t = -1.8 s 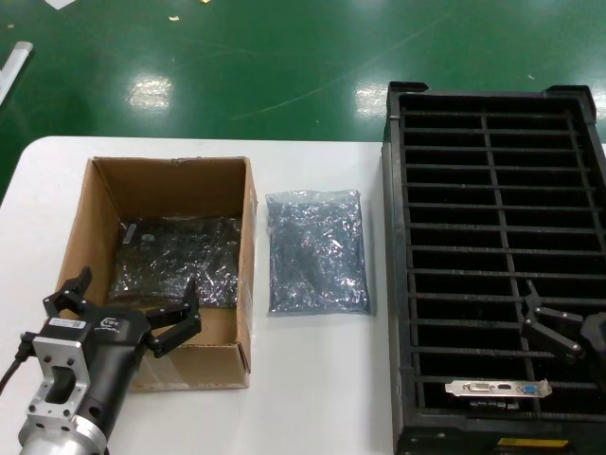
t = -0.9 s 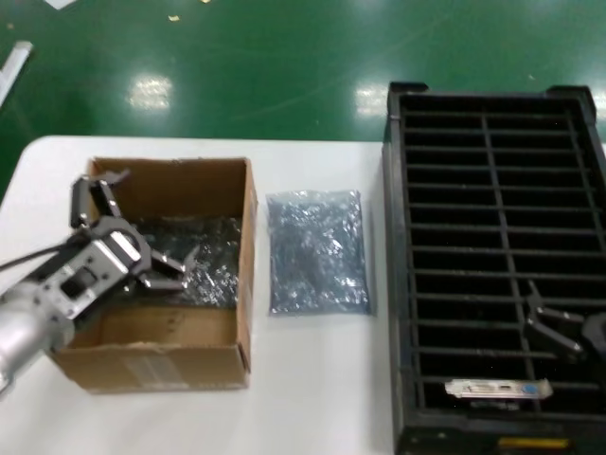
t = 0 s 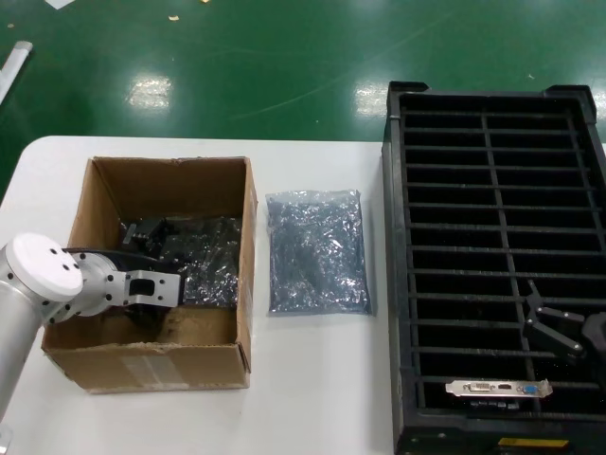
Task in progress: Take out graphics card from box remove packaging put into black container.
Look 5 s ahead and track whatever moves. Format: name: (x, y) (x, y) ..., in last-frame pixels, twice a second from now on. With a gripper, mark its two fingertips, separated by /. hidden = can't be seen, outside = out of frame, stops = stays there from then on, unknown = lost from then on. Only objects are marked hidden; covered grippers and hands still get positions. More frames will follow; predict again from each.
graphics card: (172, 260) (173, 257) (173, 246) (174, 240) (169, 207) (169, 184) (188, 229) (198, 250) stops
translucent antistatic bag: (177, 261) (178, 258) (180, 247) (182, 240) (179, 207) (184, 187) (205, 234) (216, 255) stops
robot's left gripper: (171, 225)/(168, 298) (177, 229)/(177, 279) (174, 222)/(173, 249) (165, 221)/(165, 229) (154, 186)/(154, 191) (141, 144)/(141, 149) (165, 209)/(165, 215) (171, 228)/(171, 234) stops
robot's right gripper: (529, 283)/outside (529, 283)/outside (529, 283)/outside (529, 283)/outside (529, 283)/outside (529, 283)/outside (529, 283)/outside (528, 281)/outside (490, 225)/(599, 197) (431, 245)/(519, 185) (363, 276)/(413, 223)

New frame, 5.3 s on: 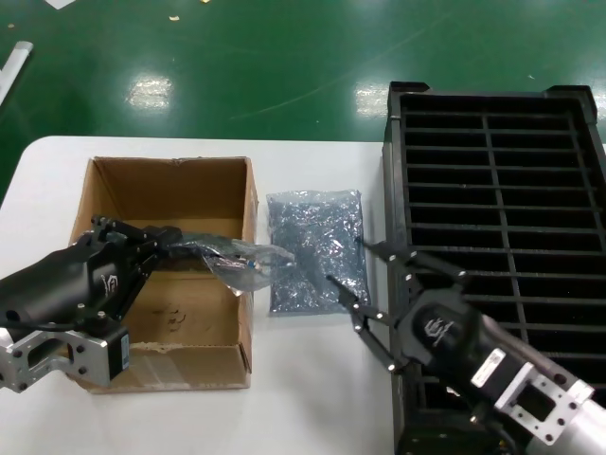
graphics card: (200, 252) (200, 252) (200, 252) (200, 252) (200, 252) (200, 252) (198, 251) (199, 252) (213, 256) (272, 258) (360, 245)
translucent antistatic bag: (217, 257) (217, 257) (217, 257) (215, 257) (213, 259) (211, 260) (208, 260) (208, 261) (208, 255) (206, 246) (205, 239)
robot's right gripper: (332, 287)/(363, 245) (295, 301)/(303, 286) (270, 281)/(272, 276) (236, 276)/(237, 271) (225, 265)/(226, 260) (229, 269)/(233, 255) (213, 269)/(222, 240) (215, 266)/(218, 254) (224, 257)/(228, 246) (267, 261)/(271, 249) (371, 249)/(376, 236)

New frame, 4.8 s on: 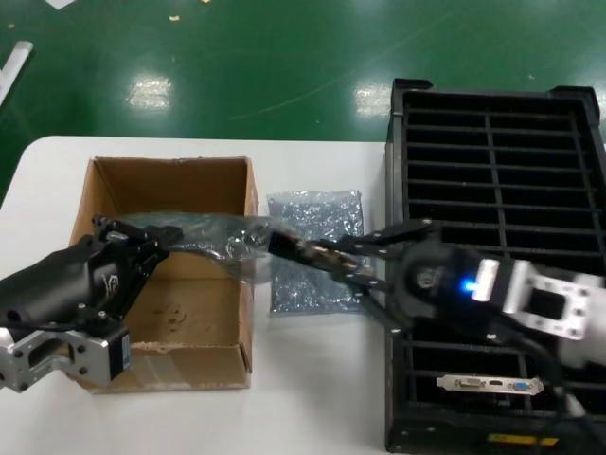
graphics card: (321, 258) (419, 225) (419, 211) (437, 219) (472, 243) (483, 243) (487, 254) (498, 281) (509, 309) (515, 328) (511, 336)
robot's right gripper: (323, 258)/(327, 246) (431, 232)/(437, 220) (438, 230)/(444, 218) (440, 221)/(443, 209) (483, 224)/(484, 212) (494, 230)/(494, 219) (488, 225)/(488, 214) (498, 264)/(496, 252) (522, 305)/(519, 293) (520, 318)/(517, 306) (522, 324)/(518, 312)

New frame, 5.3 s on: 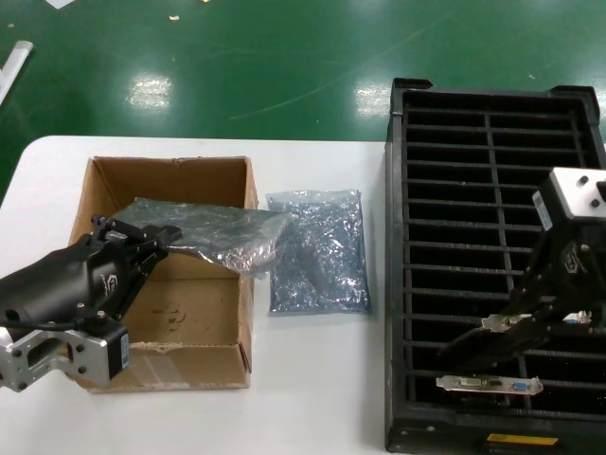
graphics card: (508, 341) (503, 340) (500, 343) (490, 349) (481, 357) (473, 364) stops
translucent antistatic bag: (205, 234) (205, 234) (205, 234) (205, 234) (205, 234) (205, 234) (205, 234) (205, 234) (246, 229) (314, 230) (331, 251)
robot's left gripper: (171, 228)/(171, 234) (171, 228)/(171, 234) (171, 228)/(171, 234) (171, 228)/(171, 234) (171, 228)/(171, 234) (171, 228)/(171, 234) (171, 228)/(171, 234) (171, 228)/(171, 234) (179, 227)/(179, 233) (285, 233)/(288, 238) (311, 245)/(316, 245)
robot's right gripper: (519, 331)/(514, 319) (512, 328)/(508, 316) (509, 332)/(505, 320) (492, 338)/(488, 326) (476, 346)/(471, 334) (470, 350)/(461, 327) (455, 327)/(446, 280) (431, 227)/(463, 156) (450, 169)/(505, 113) stops

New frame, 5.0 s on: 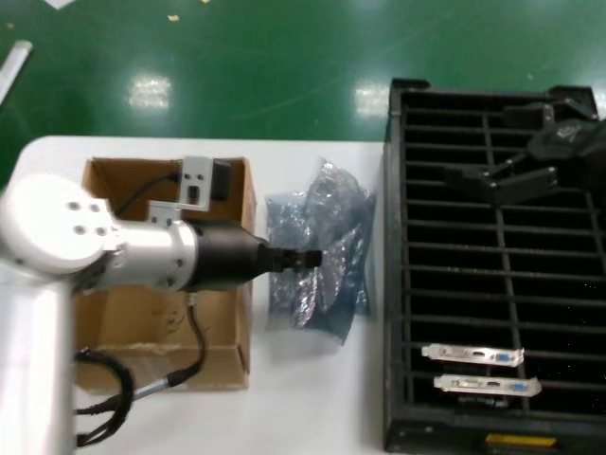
translucent antistatic bag: (331, 251) (332, 282) (324, 312) (319, 328) stops
robot's left gripper: (311, 245)/(316, 245) (303, 229)/(318, 227) (194, 127)/(232, 137) (164, 118)/(237, 148) (174, 133)/(259, 171) (164, 156)/(256, 191) (134, 193)/(230, 218) (91, 251)/(191, 262) (80, 268)/(180, 275) stops
robot's right gripper: (450, 170)/(506, 112) (450, 170)/(506, 112) (450, 170)/(506, 112) (431, 177)/(491, 121) (416, 190)/(485, 138) (425, 205)/(504, 163) (456, 230)/(546, 201) (508, 270)/outside (523, 282)/outside stops

